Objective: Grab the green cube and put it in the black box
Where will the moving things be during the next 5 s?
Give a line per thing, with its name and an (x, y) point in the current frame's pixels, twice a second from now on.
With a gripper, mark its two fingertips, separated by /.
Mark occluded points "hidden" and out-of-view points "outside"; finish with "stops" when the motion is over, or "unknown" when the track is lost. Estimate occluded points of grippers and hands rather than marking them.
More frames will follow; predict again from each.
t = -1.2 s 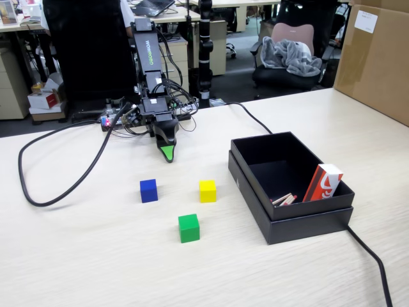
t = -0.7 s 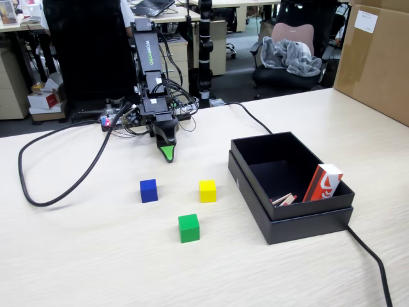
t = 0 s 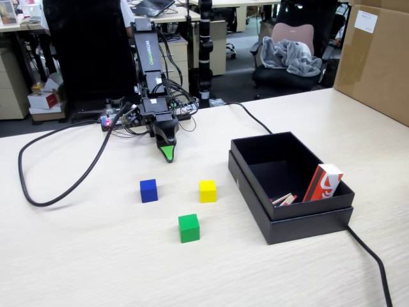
green cube: (189, 228) (189, 228) (189, 228) (189, 228) (189, 228) (189, 228) (189, 228) (199, 196) (208, 163) (226, 150) (256, 165)
black robot gripper: (170, 162)/(170, 161) (170, 162)/(170, 161) (170, 162)/(170, 161) (169, 156)/(169, 154) (176, 144)/(176, 142) (185, 212)/(184, 205) (190, 232)/(188, 221) (200, 202)/(196, 193) (209, 173)/(205, 165) (231, 160)/(223, 154) (268, 172)/(256, 168)

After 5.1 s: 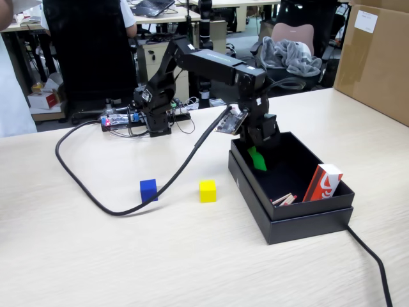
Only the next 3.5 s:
black robot gripper: (276, 174)/(263, 171) (248, 146)/(235, 153) (219, 118)/(207, 135) (200, 118)/(191, 135) (188, 138)/(183, 146) (176, 157)/(175, 157) (173, 161)/(173, 159) (173, 161)/(173, 159)

